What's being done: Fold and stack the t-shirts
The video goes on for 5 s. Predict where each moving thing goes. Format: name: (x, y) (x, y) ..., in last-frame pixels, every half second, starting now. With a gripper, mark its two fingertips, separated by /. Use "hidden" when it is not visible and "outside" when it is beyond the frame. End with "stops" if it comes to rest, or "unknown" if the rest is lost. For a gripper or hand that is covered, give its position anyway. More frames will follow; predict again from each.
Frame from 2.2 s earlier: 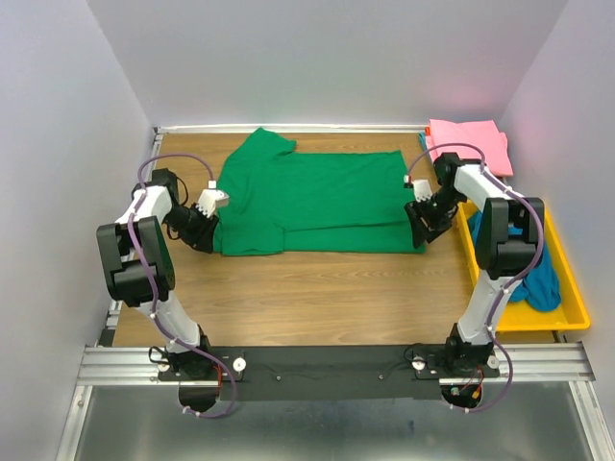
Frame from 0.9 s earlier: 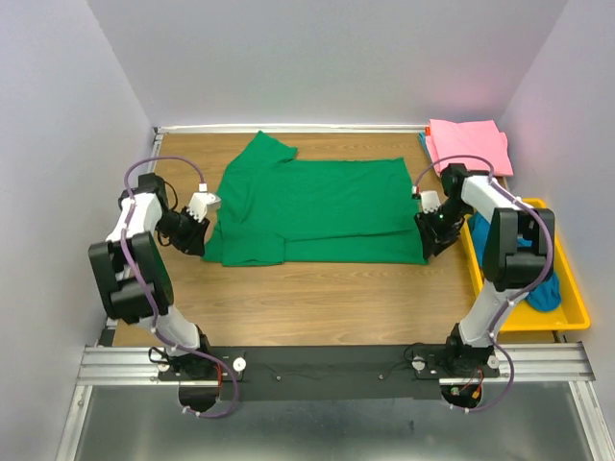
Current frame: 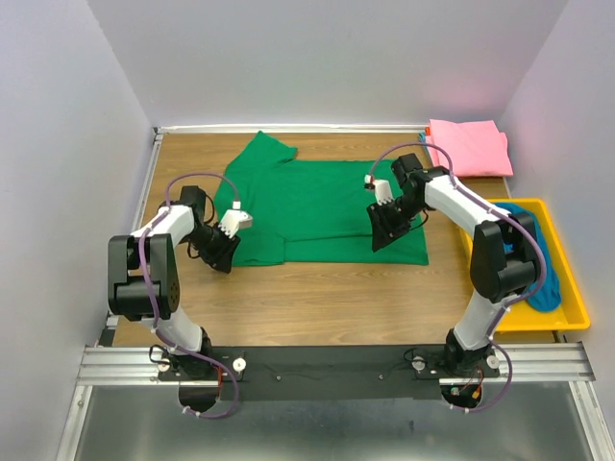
robot's left gripper: (225, 264)/(230, 270) (229, 259)/(229, 259) (233, 219)/(233, 219) (240, 197)/(240, 197) (246, 187)/(246, 187) (239, 197)/(244, 201) (270, 219)/(272, 220) (264, 192)/(270, 198) (217, 254)/(224, 260) (209, 265)/(214, 270) (207, 212)/(217, 220)
robot's right gripper: (373, 250)/(380, 246) (374, 254)/(381, 251) (375, 257)/(382, 254) (378, 261)/(384, 258) (380, 264)/(387, 260) (384, 264)/(390, 261) (389, 258)/(392, 256) (395, 255)/(399, 253) (408, 253)/(411, 251) (413, 263)/(419, 259) (405, 238)/(414, 232)

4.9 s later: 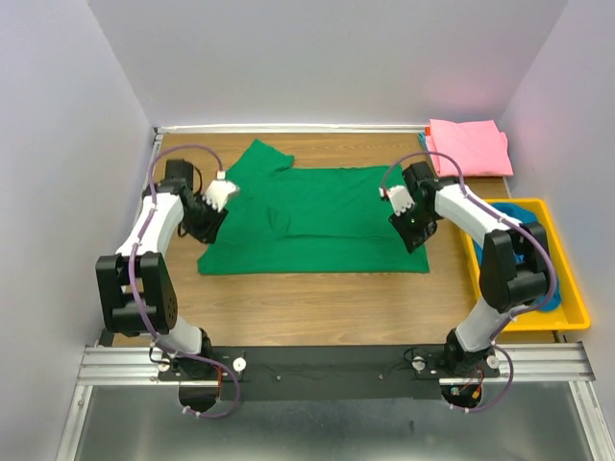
green t-shirt: (311, 218) (311, 218) (311, 218) (311, 218) (312, 220) (318, 234) stops
robot's left gripper: (206, 235)/(214, 241) (218, 145)/(230, 152) (222, 177)/(232, 184) (217, 242)/(222, 249) (214, 263)/(219, 270) (212, 265)/(218, 276) (231, 150)/(243, 161) (240, 157)/(253, 163) (243, 165)/(257, 170) stops
robot's right gripper: (409, 250)/(415, 245) (402, 175)/(416, 168) (400, 192)/(412, 185) (410, 247)/(415, 243) (413, 261)/(417, 257) (420, 278)/(427, 272) (415, 182)/(426, 175) (404, 182)/(416, 174) (402, 184)/(406, 181) stops

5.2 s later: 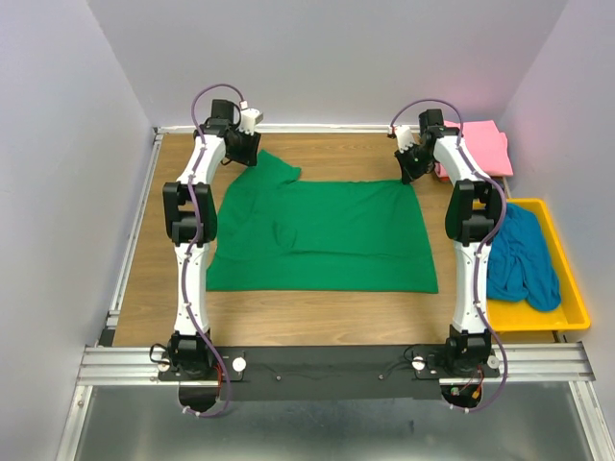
green t-shirt: (318, 234) (318, 234) (318, 234) (318, 234) (318, 232) (320, 232) (321, 241) (322, 245) stops
robot's left gripper: (243, 160)/(254, 164) (240, 166)/(250, 170) (245, 169)/(246, 170) (246, 169)/(246, 169) (243, 154)/(243, 154) (236, 161)/(236, 161) (234, 194)/(234, 194) (235, 226)/(235, 226) (234, 213)/(234, 213) (232, 230)/(232, 230) (233, 240)/(233, 240)
robot's right gripper: (402, 183)/(402, 183) (402, 183)/(402, 183) (403, 183)/(403, 183) (406, 187)/(406, 187) (411, 178)/(411, 178) (416, 181)/(416, 181) (419, 201)/(419, 201) (418, 215)/(418, 215) (418, 214)/(418, 214) (418, 224)/(418, 224) (417, 231)/(417, 231)

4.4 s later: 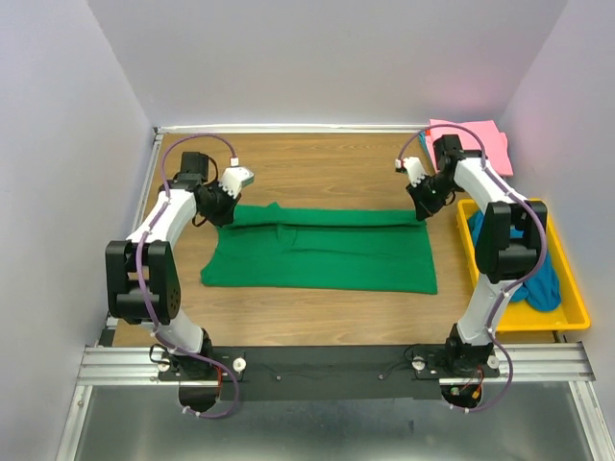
robot's left gripper: (232, 221)/(232, 221) (233, 239)/(233, 239) (233, 238)/(233, 238) (227, 226)/(227, 226) (228, 239)/(228, 239) (208, 210)/(215, 215) (223, 213)/(229, 216) (225, 218)/(230, 220) (227, 220)/(227, 220) stops
robot's right gripper: (418, 219)/(418, 219) (417, 230)/(417, 230) (418, 232)/(418, 232) (422, 225)/(422, 225) (422, 233)/(422, 232) (398, 199)/(406, 192) (307, 197)/(314, 192) (269, 212)/(277, 207) (269, 213)/(273, 210) (273, 215)/(273, 215) (275, 226)/(275, 226)

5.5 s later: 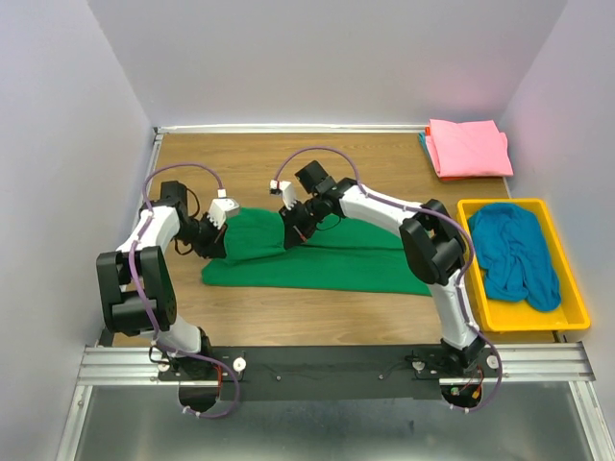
green t-shirt: (322, 252) (322, 252) (322, 253) (322, 253) (321, 243) (319, 236) (320, 236) (311, 232) (303, 230) (303, 228) (303, 222)
robot's left gripper: (225, 255)/(225, 255) (229, 271)/(229, 271) (226, 249)/(229, 255) (235, 242)/(239, 245) (236, 205)/(238, 207) (240, 171)/(243, 173) (256, 214)/(256, 214) (265, 164)/(266, 165) (267, 174)/(268, 175) (276, 184)/(277, 185) (282, 169)/(283, 170)
robot's right gripper: (285, 247)/(285, 247) (290, 254)/(290, 254) (302, 247)/(306, 241) (373, 237)/(378, 233) (380, 241)/(385, 235) (381, 242)/(385, 238) (391, 260)/(394, 257) (342, 299)/(346, 292) (333, 231)/(339, 226) (327, 220)/(333, 216) (332, 215)/(339, 211)

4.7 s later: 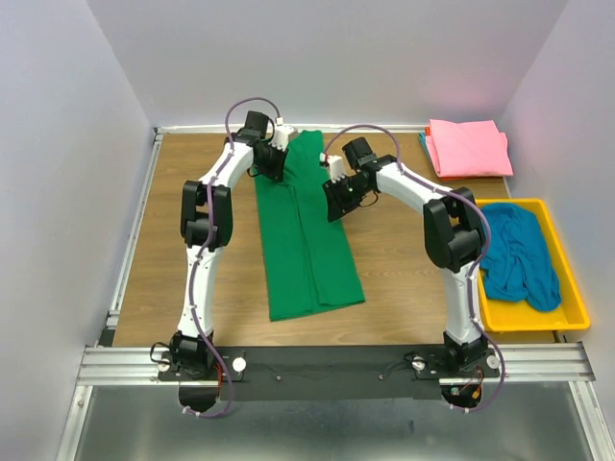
robot's left gripper: (279, 178)/(281, 179) (277, 168)/(284, 172) (267, 197)/(273, 204) (260, 249)/(264, 254) (259, 242)/(263, 248) (251, 249)/(252, 270) (271, 290)/(263, 305) (280, 296)/(269, 310) (280, 304)/(269, 317) (276, 307)/(276, 307) (284, 298)/(284, 298)
robot's right gripper: (329, 220)/(335, 216) (335, 215)/(341, 211) (342, 249)/(345, 246) (340, 283)/(342, 280) (331, 295)/(333, 292) (344, 278)/(347, 257) (351, 310)/(344, 287) (346, 307)/(342, 292) (342, 305)/(338, 292) (340, 296)/(340, 296) (344, 291)/(344, 291)

